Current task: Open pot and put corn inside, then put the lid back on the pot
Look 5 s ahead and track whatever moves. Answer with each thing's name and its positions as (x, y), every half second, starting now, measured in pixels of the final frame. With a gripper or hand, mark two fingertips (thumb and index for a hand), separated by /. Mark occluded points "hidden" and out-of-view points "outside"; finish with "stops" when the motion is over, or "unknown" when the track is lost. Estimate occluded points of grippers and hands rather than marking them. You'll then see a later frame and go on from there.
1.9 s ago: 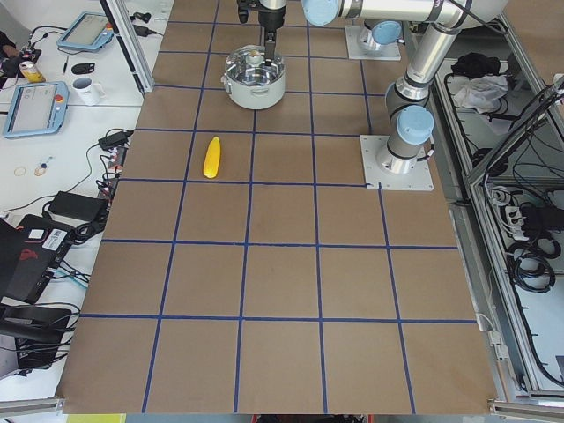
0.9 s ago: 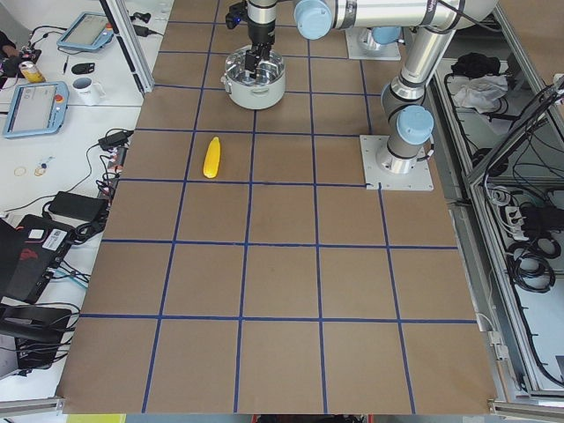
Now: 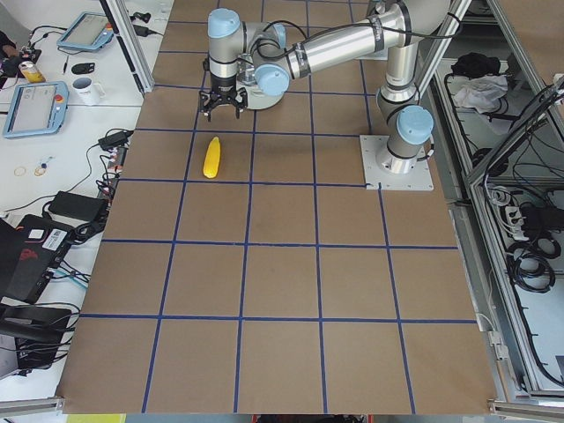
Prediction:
yellow corn cob: (211, 158) (211, 158) (211, 158) (211, 158) (211, 158) (211, 158) (210, 159) (209, 157) (205, 142) (200, 126) (199, 113)
robot's left gripper: (213, 120)/(238, 116) (198, 135)/(224, 135) (196, 146)/(220, 148) (197, 152)/(221, 155) (199, 155)/(222, 158) (201, 157)/(224, 160) (203, 159)/(224, 161) (205, 163)/(216, 164) (197, 148)/(208, 150) (194, 127)/(204, 130) (196, 111)/(205, 114)
robot's right gripper: outside outside outside outside outside outside (224, 16)/(228, 6) (223, 47)/(227, 37) (237, 58)/(239, 47) (244, 60)/(245, 48) (247, 63)/(248, 50)

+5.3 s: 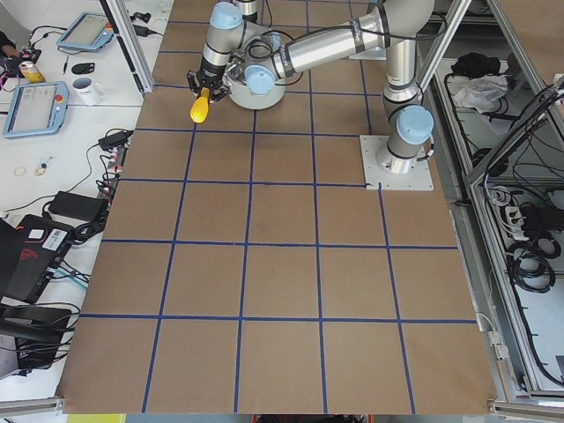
yellow corn cob: (201, 104) (201, 102) (202, 101) (202, 101) (205, 93) (211, 82) (222, 72) (232, 70) (242, 69) (249, 70) (251, 76)
glass pot lid: (255, 63) (255, 63) (255, 63) (254, 61) (248, 42) (244, 28) hidden hidden hidden hidden hidden
hand on the left: outside outside outside outside outside outside outside outside outside (35, 12)/(40, 25) (29, 18)/(27, 28)
robot's left gripper: (197, 105)/(206, 109) (199, 102)/(207, 105) (199, 102)/(207, 105) (199, 101)/(208, 105) (200, 98)/(208, 102) (206, 83)/(214, 86) (218, 68)/(227, 71) (236, 61)/(243, 62) (241, 65)/(248, 66) (234, 60)/(255, 63) (232, 50)/(253, 54)
robot's right gripper: (248, 63)/(249, 51) (249, 64)/(250, 52) (250, 64)/(251, 53) (251, 62)/(252, 56) (251, 53)/(252, 46) (249, 27)/(250, 22) outside outside outside stops

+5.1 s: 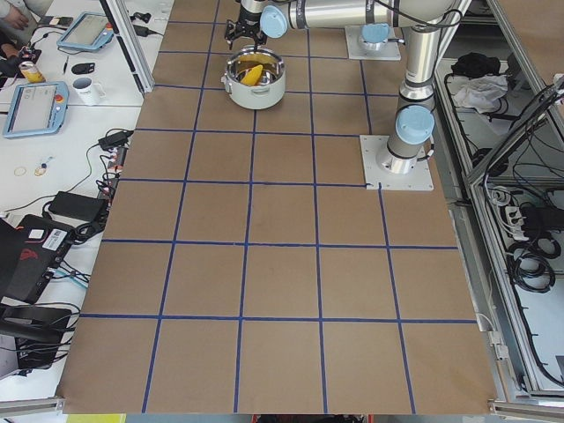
glass pot lid: hidden hidden hidden hidden hidden hidden (245, 26) (247, 42) (249, 59) stops
hand on the left: (28, 19)/(24, 28) (19, 6)/(16, 13) outside outside outside outside outside outside outside outside (41, 14)/(36, 26)
robot's left gripper: (231, 50)/(253, 53) (225, 58)/(247, 55) (232, 65)/(245, 53) (242, 81)/(247, 65) (253, 81)/(254, 64) (256, 75)/(257, 58) (257, 75)/(258, 58) (256, 77)/(257, 59) stops
robot's right gripper: outside outside outside outside outside outside (242, 19)/(243, 15) (242, 40)/(245, 37) (245, 52)/(247, 48) stops

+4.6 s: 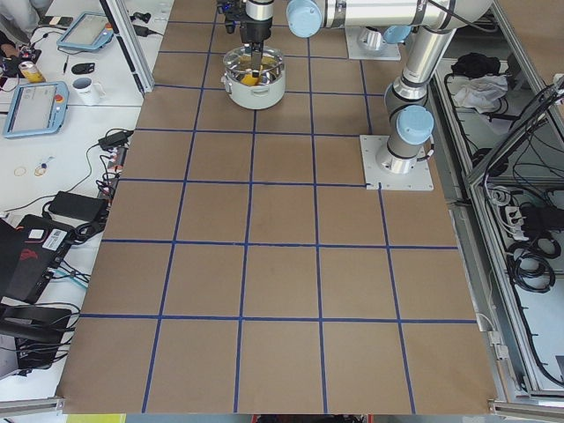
hand on the left: outside (41, 14)/(36, 26) (40, 11)/(36, 21) (39, 7)/(36, 14) (39, 2)/(35, 8) outside outside outside outside outside outside
robot's right gripper: (248, 54)/(250, 50) (248, 55)/(250, 51) (250, 55)/(252, 51) (251, 57)/(253, 52) (251, 57)/(253, 52) (251, 56)/(254, 50) (250, 54)/(253, 46) (250, 27)/(253, 18) outside outside outside

